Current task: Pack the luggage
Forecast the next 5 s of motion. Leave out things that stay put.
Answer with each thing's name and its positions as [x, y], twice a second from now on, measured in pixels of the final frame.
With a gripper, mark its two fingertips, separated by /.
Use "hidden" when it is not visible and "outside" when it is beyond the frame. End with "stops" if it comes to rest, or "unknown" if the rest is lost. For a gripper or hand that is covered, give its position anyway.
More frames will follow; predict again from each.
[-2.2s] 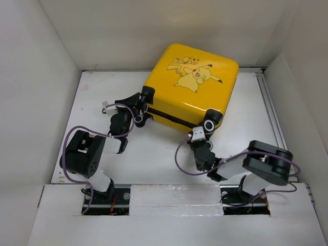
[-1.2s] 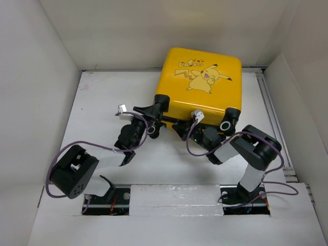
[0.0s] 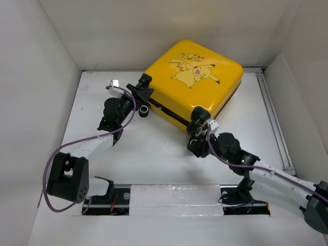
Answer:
yellow Pikachu suitcase: [192, 87] [192, 87] [192, 87] [192, 87] [193, 88] [180, 85] [154, 87] [154, 87] [154, 87] [155, 87] [164, 86]
robot's left gripper: [144, 97]/[153, 89] [128, 91]/[138, 80] [137, 82]/[141, 78] [139, 83]/[140, 83] [143, 87]/[144, 87] [179, 127]/[180, 127] [157, 114]/[170, 111] [137, 108]/[150, 102] [140, 108]/[152, 103] [142, 109]/[154, 104] [144, 110]/[156, 106]
robot's right gripper: [187, 147]/[190, 144] [187, 142]/[198, 136] [201, 131]/[213, 128] [229, 104]/[243, 107] [240, 78]/[248, 82] [216, 83]/[226, 84] [203, 92]/[214, 92] [175, 125]/[189, 116] [171, 130]/[187, 123] [174, 127]/[177, 126] [209, 115]/[211, 115]

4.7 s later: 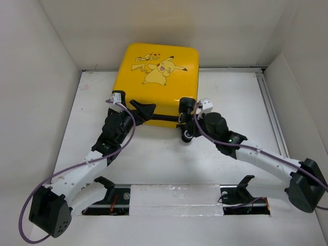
yellow Pikachu suitcase: [156, 86] [170, 86] [170, 86] [171, 86] [172, 85] [176, 84] [177, 83] [178, 83] [179, 83] [184, 82] [189, 81]
robot's left gripper: [143, 109]/[155, 104] [138, 108]/[151, 103] [128, 116]/[141, 109] [143, 121]/[155, 118] [149, 121]/[159, 119] [167, 123]/[177, 122] [170, 122]/[180, 121] [174, 123]/[183, 122] [175, 124]/[185, 123] [182, 125]/[192, 123] [186, 122]/[195, 121]
robot's right gripper: [186, 124]/[189, 123] [218, 111]/[220, 111] [197, 107]/[210, 101] [169, 130]/[178, 123] [172, 127]/[182, 122] [187, 123]/[196, 121] [179, 125]/[184, 122] [185, 120]/[192, 118] [185, 120]/[185, 120] [189, 125]/[189, 125] [176, 137]/[176, 137]

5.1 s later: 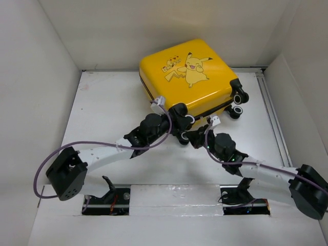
robot's left gripper: [182, 121]/[191, 120] [180, 121]/[194, 123] [175, 120]/[188, 120] [172, 121]/[186, 121] [175, 122]/[188, 123] [178, 123]/[187, 124] [180, 123]/[187, 124] [183, 122]/[191, 123] [183, 123]/[190, 124] [181, 120]/[188, 121] [189, 122]/[193, 121]
robot's right gripper: [185, 132]/[186, 132] [196, 122]/[203, 121] [197, 119]/[205, 118] [203, 118]/[213, 117] [200, 117]/[206, 115] [199, 117]/[199, 117] [207, 116]/[207, 116] [190, 124]/[190, 124] [183, 125]/[183, 125] [176, 129]/[176, 129] [170, 129]/[170, 129]

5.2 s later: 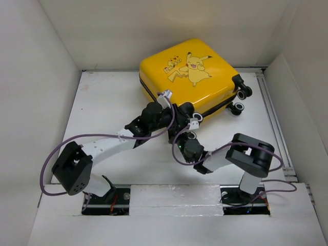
robot's left gripper: [189, 121]/[192, 121] [172, 107]/[187, 106] [151, 124]/[157, 123] [165, 119]/[171, 120] [172, 119]/[175, 119] [173, 119]/[175, 119] [172, 118]/[173, 119] [170, 117]/[172, 117] [149, 123]/[157, 122] [168, 118]/[169, 118] [170, 115]/[171, 115]
robot's right gripper: [166, 126]/[166, 126] [149, 138]/[157, 134] [162, 141]/[167, 138] [181, 119]/[196, 113] [180, 123]/[194, 116] [183, 121]/[191, 116] stops

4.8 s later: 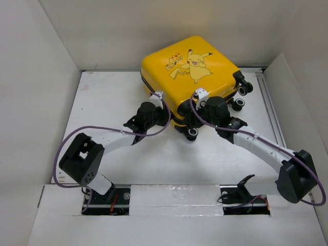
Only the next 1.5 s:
yellow Pikachu suitcase: [192, 80] [192, 80] [188, 81] [169, 92]
robot's left gripper: [171, 116]/[173, 116] [157, 110]/[159, 110] [144, 104]/[155, 102] [117, 106]/[132, 101]
robot's right gripper: [183, 121]/[190, 117] [182, 121]/[189, 117] [174, 122]/[181, 118] [150, 137]/[158, 131]

